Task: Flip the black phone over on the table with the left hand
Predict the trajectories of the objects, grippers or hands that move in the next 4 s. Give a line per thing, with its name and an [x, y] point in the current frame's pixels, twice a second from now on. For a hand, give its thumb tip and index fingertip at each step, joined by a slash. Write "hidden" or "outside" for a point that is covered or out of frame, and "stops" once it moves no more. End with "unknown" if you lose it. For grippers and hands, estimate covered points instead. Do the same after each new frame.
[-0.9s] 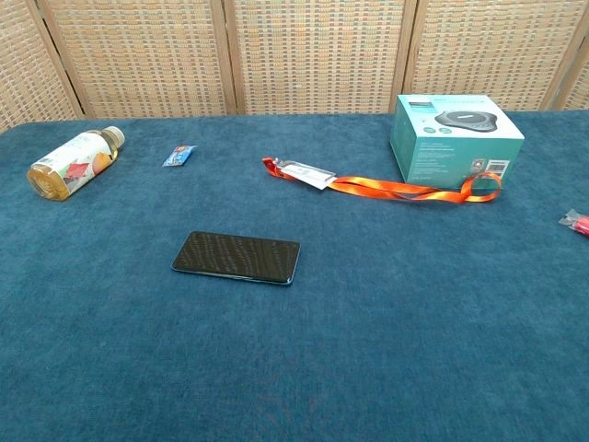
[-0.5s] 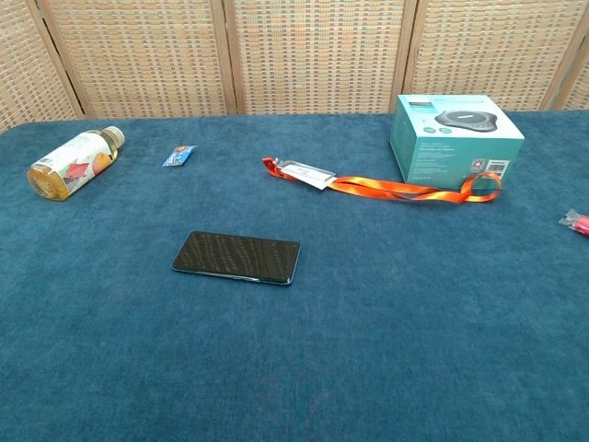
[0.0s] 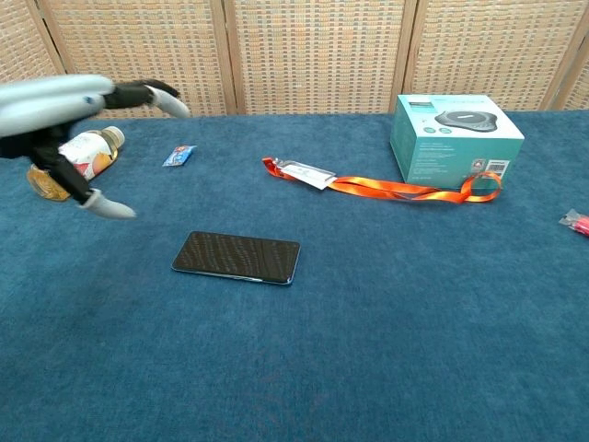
black smartphone: [237, 257] [237, 257] [237, 257] [237, 257] [236, 259] [268, 240] [284, 224] [255, 232] [221, 246]
five-fingered robot hand: [133, 215]/[189, 115] [246, 258]/[281, 202] [262, 279]/[290, 227] [257, 285]/[284, 236] [257, 288]/[281, 241] [285, 257]/[303, 206] [289, 227]/[300, 173] [245, 220]/[252, 159] [201, 227]/[207, 152]

